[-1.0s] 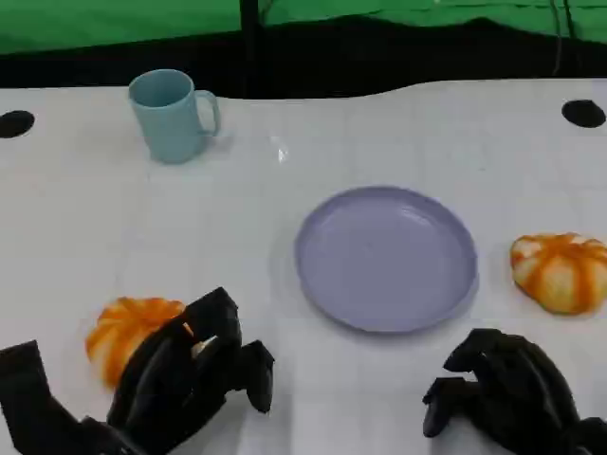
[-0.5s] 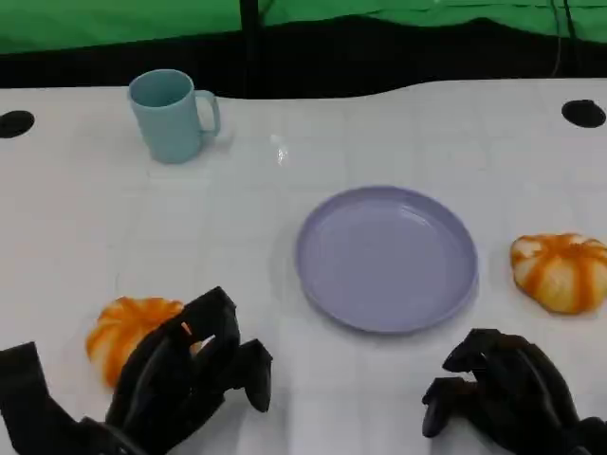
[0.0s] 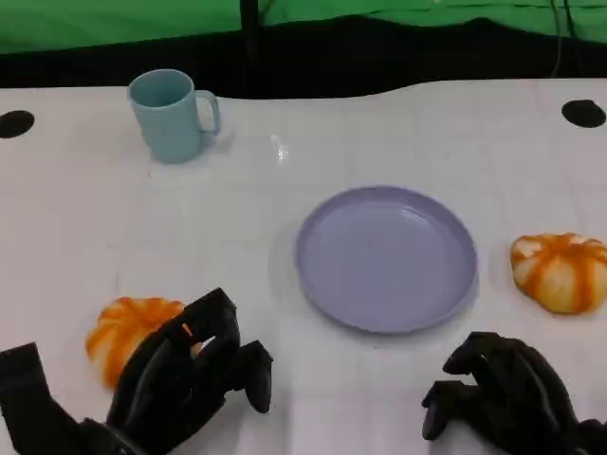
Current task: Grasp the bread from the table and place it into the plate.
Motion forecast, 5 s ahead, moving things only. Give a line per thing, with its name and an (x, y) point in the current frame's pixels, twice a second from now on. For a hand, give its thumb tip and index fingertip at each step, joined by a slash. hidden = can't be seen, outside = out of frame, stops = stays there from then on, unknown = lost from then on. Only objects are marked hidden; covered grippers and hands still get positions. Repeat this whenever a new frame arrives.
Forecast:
orange striped bread roll: (143, 343) (143, 343) (143, 343) (144, 343) (145, 341) (147, 339) (153, 331) (164, 314) (175, 297) (227, 252) (302, 215)
left robot hand: (263, 410)/(233, 353) (237, 396)/(232, 319) (212, 381)/(230, 285) (193, 374)/(223, 270) (183, 379)/(207, 283) (174, 384)/(192, 296) (175, 377)/(186, 298) (189, 350)/(197, 285) (203, 323)/(208, 271) (251, 285)/(260, 227) (319, 251)/(335, 192)

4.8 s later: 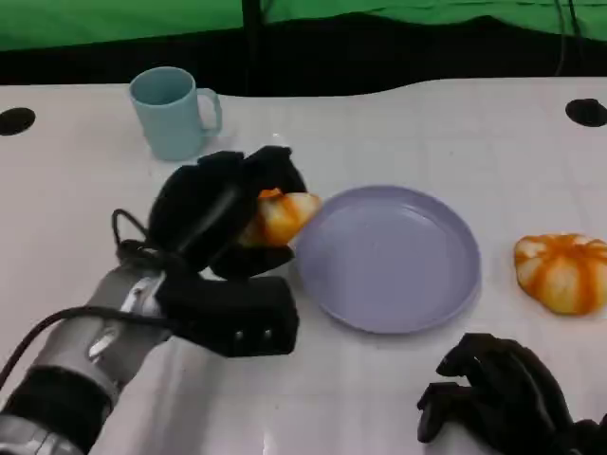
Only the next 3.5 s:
orange striped bread roll: (271, 218) (347, 209) (367, 224) (386, 260) (399, 260) stops
left robot hand: (291, 253)/(304, 194) (360, 247)/(381, 188) (373, 259)/(402, 203) (381, 265)/(416, 191) (365, 263)/(411, 173) (332, 310)/(354, 231) (298, 357)/(298, 289) (265, 405)/(241, 347)

